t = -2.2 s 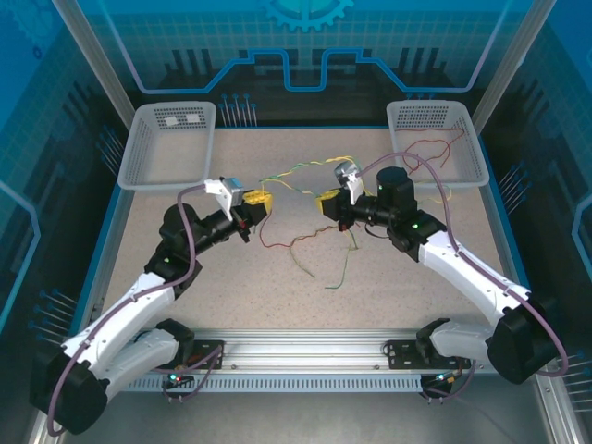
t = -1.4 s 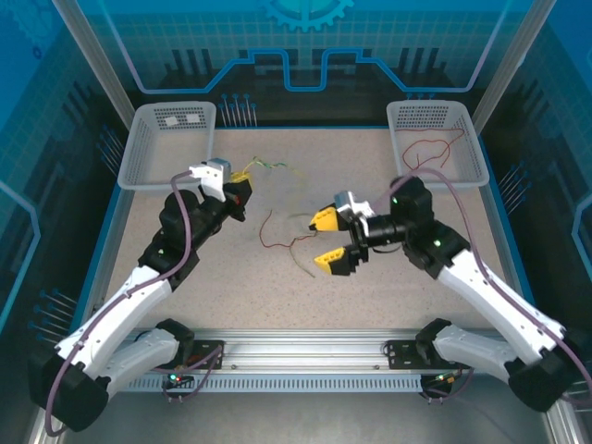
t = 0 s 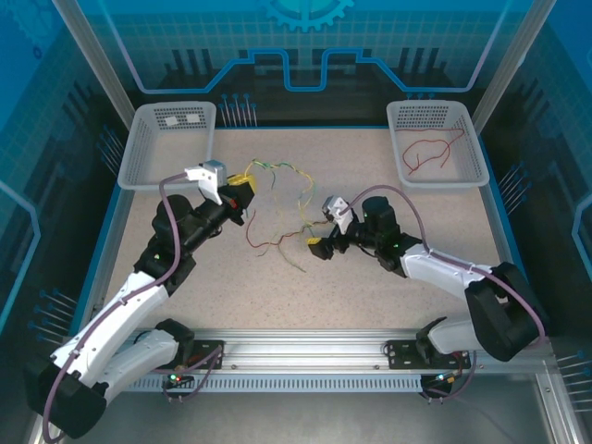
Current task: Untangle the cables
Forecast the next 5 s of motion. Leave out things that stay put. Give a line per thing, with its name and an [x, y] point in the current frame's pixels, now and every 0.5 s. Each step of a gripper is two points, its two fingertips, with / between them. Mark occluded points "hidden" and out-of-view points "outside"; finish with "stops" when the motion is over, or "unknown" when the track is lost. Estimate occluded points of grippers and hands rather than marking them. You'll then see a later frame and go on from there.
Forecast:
yellow-green twisted cable: [265, 169] [265, 169] [258, 177] [261, 185] [263, 186] [254, 182] [248, 179] [229, 170] [209, 161] [205, 144] [205, 125]
long yellow-green twisted cable: [303, 198] [309, 191] [310, 185] [320, 184] [326, 185] [325, 180] [322, 180] [361, 171] [399, 162] [397, 160] [383, 161]
robot's left gripper: [252, 177]/[253, 177] [250, 178]/[251, 178] [210, 179]/[211, 179] [215, 187]/[216, 187] [218, 182]/[219, 182] [214, 181]/[215, 181] [206, 178]/[206, 178] [172, 178]/[173, 178] [153, 174]/[154, 173] [184, 163]/[185, 163] [183, 149]/[183, 149]
robot's right gripper: [308, 239]/[324, 213] [314, 230]/[314, 229] [352, 189]/[353, 189] [398, 187]/[399, 187] [409, 191]/[409, 191] [412, 193]/[413, 193] [417, 194]/[417, 194] [455, 188]/[456, 188] [482, 190]/[483, 191] [453, 186]/[453, 187] [435, 193]/[435, 193]

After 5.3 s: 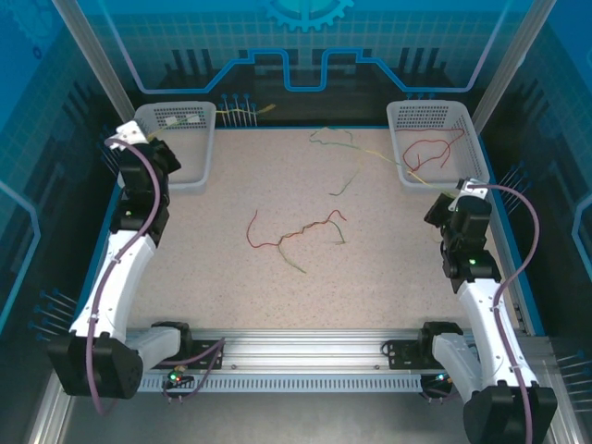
yellow-green twisted cable: [205, 114] [191, 121] [177, 129] [163, 136] [183, 115] [186, 121] [178, 128] [180, 139] [188, 159] [191, 167] [191, 167]
long yellow-green twisted cable: [376, 161] [374, 161] [373, 162] [372, 162] [370, 163] [367, 164] [362, 166] [348, 170] [330, 176] [318, 181] [304, 196]
robot's left gripper: [149, 142]/[150, 142] [126, 146]/[127, 145] [110, 155]/[110, 154] [109, 156]/[110, 155] [153, 143]/[153, 143] [158, 174]/[159, 174] [152, 168]/[166, 161] [137, 153]/[161, 141] [150, 151]/[178, 142] [166, 162]/[183, 158] [211, 134]/[237, 138]
robot's right gripper: [446, 196]/[446, 196] [445, 197]/[446, 197] [447, 198]/[447, 198] [446, 198]/[447, 198] [447, 198]/[448, 198] [448, 198]/[449, 198] [442, 196]/[443, 196] [431, 187]/[431, 187] [410, 180]/[411, 180] [400, 176]/[401, 176] [389, 170]/[389, 169]

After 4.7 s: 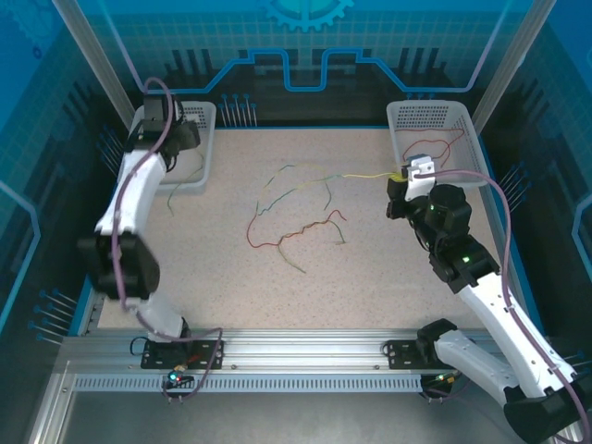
long yellow-green twisted cable: [314, 182] [297, 204] [306, 197] [314, 190] [316, 187] [318, 184] [320, 180] [320, 167] [323, 166] [325, 175] [322, 179]
red cable: [292, 233] [292, 233] [292, 233] [292, 233] [293, 233] [293, 234] [295, 239] [307, 265] [314, 281] stops
yellow-green twisted cable: [308, 238] [308, 238] [308, 238] [308, 238] [308, 238] [308, 238] [308, 245] [307, 277] [306, 296] stops
robot's left gripper: [169, 137]/[190, 134] [241, 174]/[267, 181] [242, 202]/[269, 209] [249, 204]/[275, 214] [260, 199]/[283, 213] [250, 199]/[276, 212] [266, 204]/[268, 205] [262, 175]/[263, 176] [260, 176]/[262, 177] [262, 181]/[263, 181] [271, 184]/[272, 185]
robot's right gripper: [393, 175]/[394, 175] [387, 175]/[387, 175] [392, 180]/[393, 179] [390, 181]/[391, 181] [388, 178]/[388, 178] [382, 179]/[383, 179] [378, 180]/[378, 180] [384, 168]/[386, 168] [393, 170]/[434, 162] [360, 168]/[399, 142] [296, 193]/[308, 156]

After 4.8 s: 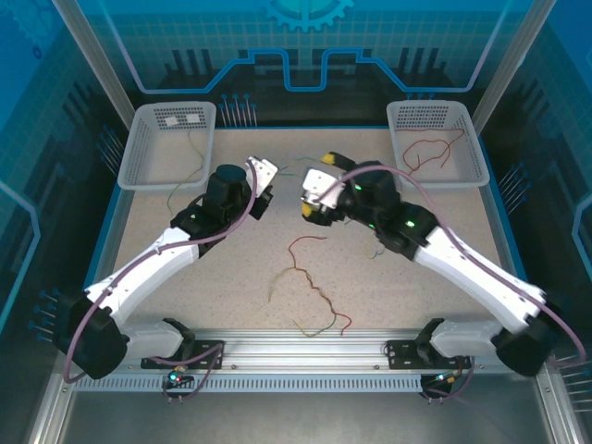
long yellow-green twisted cable: [324, 178] [319, 180] [321, 197] [323, 206] [316, 182] [272, 163] [201, 134] [158, 122] [152, 137] [142, 151] [144, 151]
robot's left gripper: [266, 182]/[267, 183] [272, 191]/[273, 192] [283, 189]/[284, 190] [292, 188]/[293, 189] [277, 182]/[278, 183] [225, 154]/[227, 155] [141, 116]/[143, 116] [121, 134]/[126, 132] [141, 155]/[172, 145] [164, 154]/[193, 145] [223, 200]/[245, 198]
robot's right gripper: [307, 201]/[324, 163] [293, 179]/[300, 153] [300, 177]/[301, 176] [301, 175]/[301, 174] [318, 158]/[338, 138] [357, 165]/[393, 145] [348, 195]/[380, 180] [351, 200]/[383, 184] [351, 200]/[382, 184] [339, 198]/[369, 181] [307, 211]/[323, 199]

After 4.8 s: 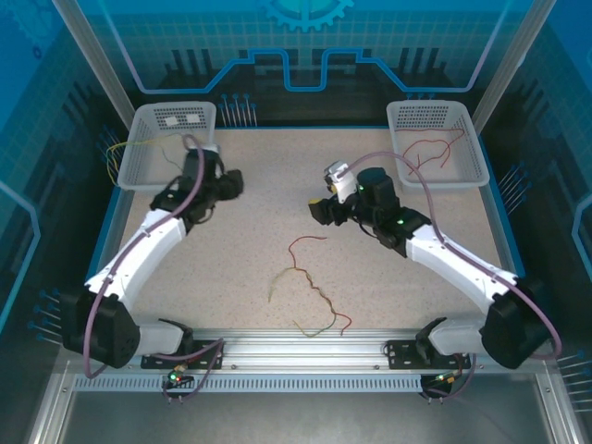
long yellow-green twisted cable: [142, 151] [146, 151] [149, 151] [151, 150] [145, 150] [142, 131] [152, 112] [170, 140] [176, 165] [176, 170] [176, 172]
robot's left gripper: [211, 182]/[234, 178] [165, 169]/[186, 158] [141, 167]/[154, 141] [140, 156]/[150, 133] [150, 140]/[152, 134] [161, 123]/[161, 123] [164, 81]/[165, 81] [193, 132]/[194, 132] [198, 152]/[199, 151] [185, 159]/[199, 146] [167, 136]/[186, 123]
robot's right gripper: [312, 202]/[329, 189] [305, 210]/[322, 198] [308, 214]/[327, 199] [315, 219]/[334, 200] [322, 219]/[343, 198] [326, 218]/[348, 195] [328, 217]/[350, 194] [326, 217]/[348, 194] stops

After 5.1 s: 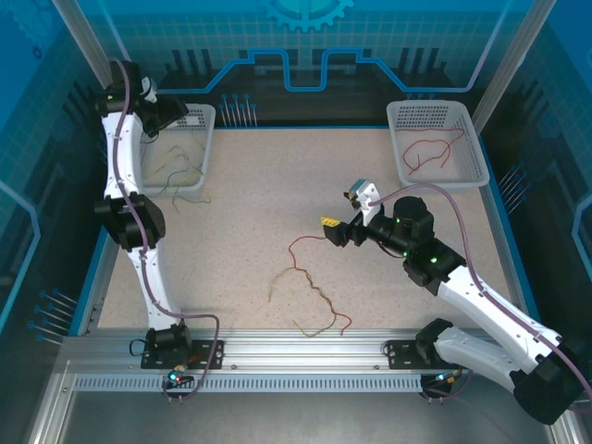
red cable: [314, 281] [314, 281] [314, 277] [315, 272] [315, 267] [326, 249] [323, 242] [317, 241] [319, 235] [316, 230] [306, 228]
yellow-green twisted cable: [306, 296] [306, 296] [310, 290] [314, 283] [319, 277] [334, 262] [328, 257] [321, 256] [321, 251] [316, 249] [303, 253]
robot's left gripper: [165, 126]/[183, 114] [252, 162]/[276, 166] [254, 249]/[273, 254] [257, 251]/[277, 254] [261, 248]/[282, 252] [269, 234]/[286, 241] [292, 237]/[308, 257] [301, 216]/[322, 242] [314, 228]/[315, 229] [296, 216]/[296, 216] [295, 235]/[295, 235]
robot's right gripper: [323, 218]/[345, 195] [325, 219]/[341, 211] [321, 286]/[337, 272] [313, 286]/[318, 279] [316, 270]/[316, 269] [328, 251]/[328, 251] [326, 244]/[326, 243] [319, 245]/[319, 245] [321, 240]/[321, 240] [319, 249]/[334, 234] [363, 210]/[383, 205]

